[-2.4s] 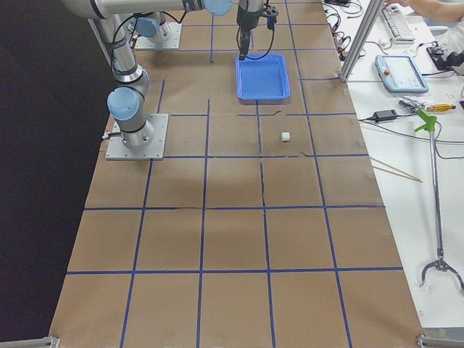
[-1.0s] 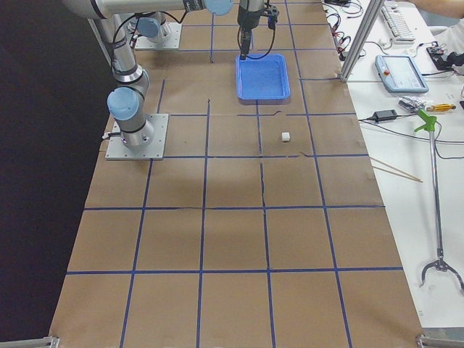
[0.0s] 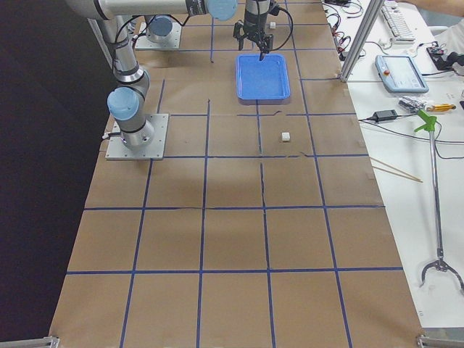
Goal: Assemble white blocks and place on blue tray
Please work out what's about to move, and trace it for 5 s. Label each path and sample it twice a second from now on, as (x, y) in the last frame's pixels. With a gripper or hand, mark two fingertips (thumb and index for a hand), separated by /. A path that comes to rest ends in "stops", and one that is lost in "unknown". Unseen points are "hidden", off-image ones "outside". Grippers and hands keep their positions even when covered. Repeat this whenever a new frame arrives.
white block: (273, 25) hidden hidden hidden (273, 25) (274, 26) (276, 26) (278, 27) (274, 38) (267, 52) (261, 64)
robot's left gripper: outside (267, 2)/(269, 10) (267, 5)/(269, 13) (269, 10)/(271, 18) (271, 17)/(272, 25) (270, 22)/(270, 28) (271, 23)/(271, 26) (277, 26)/(276, 29) (278, 38)/(274, 41) (269, 56)/(264, 58) (261, 65)/(255, 66)
robot's right gripper: (242, 51)/(260, 60) (251, 71)/(274, 73) (276, 87)/(299, 87) (284, 107)/(306, 108) (277, 120)/(297, 121) (275, 132)/(295, 131) (275, 136)/(294, 135) (273, 138)/(292, 137) (275, 137)/(289, 137) (279, 137)/(286, 136) (284, 133)/(291, 132)

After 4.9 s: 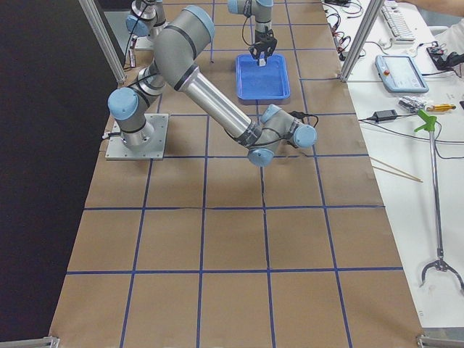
white block: (262, 62) (259, 69) (257, 73) hidden hidden hidden hidden hidden hidden hidden hidden
robot's left gripper: (263, 63)/(257, 64) (258, 72)/(252, 72) (258, 74)/(251, 75) (258, 76)/(250, 76) (265, 66)/(249, 67) (257, 35)/(240, 35) (247, 11)/(229, 10) outside outside outside outside
robot's right gripper: (282, 135)/(289, 134) (284, 122)/(291, 122) (275, 116)/(282, 116) (266, 108)/(273, 108) (262, 102)/(268, 102) (262, 87)/(268, 87) (259, 78)/(266, 78) (254, 81)/(260, 81) stops

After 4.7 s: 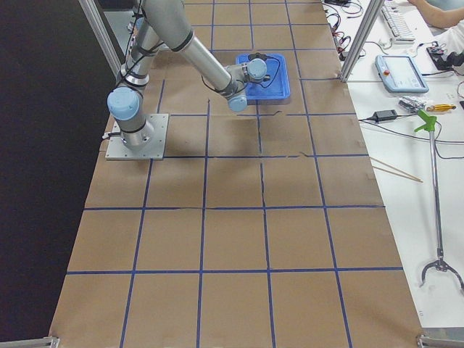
robot's right gripper: (253, 80)/(259, 80) (252, 80)/(259, 80) (251, 80)/(260, 80) (249, 79)/(263, 80) (252, 77)/(268, 79) (250, 78)/(266, 85) (255, 75)/(268, 88) (254, 61)/(259, 76) (248, 47)/(247, 61) stops

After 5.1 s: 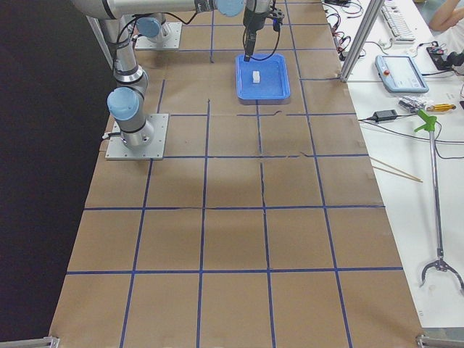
robot's right gripper: (247, 47)/(246, 61) (246, 47)/(245, 61) (244, 45)/(246, 59) (240, 44)/(252, 57) (241, 47)/(260, 56) (248, 53)/(268, 57) (254, 55)/(274, 56) (256, 56)/(275, 57) (252, 61)/(270, 62) (251, 69)/(268, 69) (247, 75)/(263, 76)

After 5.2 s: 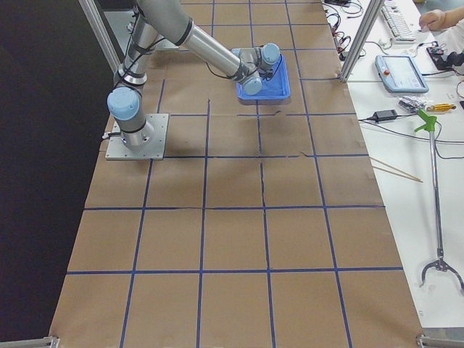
human hand: (423, 27)/(421, 28) outside outside outside (431, 17)/(429, 14) (424, 21)/(421, 21) (420, 25)/(415, 26) stops
robot's right gripper: (246, 76)/(262, 78) (248, 76)/(263, 77) (250, 73)/(267, 75) (255, 66)/(272, 72) (258, 66)/(270, 78) (254, 60)/(259, 74) (250, 50)/(252, 65) stops

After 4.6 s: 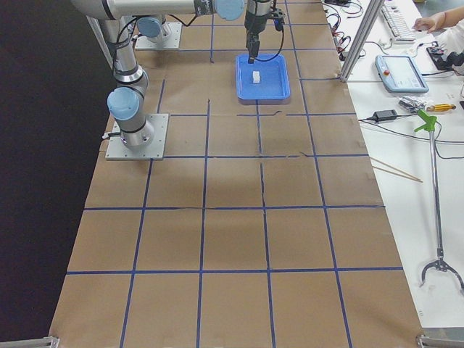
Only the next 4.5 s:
human hand: (419, 27)/(413, 28) (420, 27)/(415, 29) (421, 27)/(417, 29) (421, 28)/(418, 29) (422, 28)/(418, 29) (422, 28)/(418, 30) (421, 28)/(417, 30) (418, 22)/(414, 24) (414, 12)/(409, 15) (410, 4)/(406, 7)

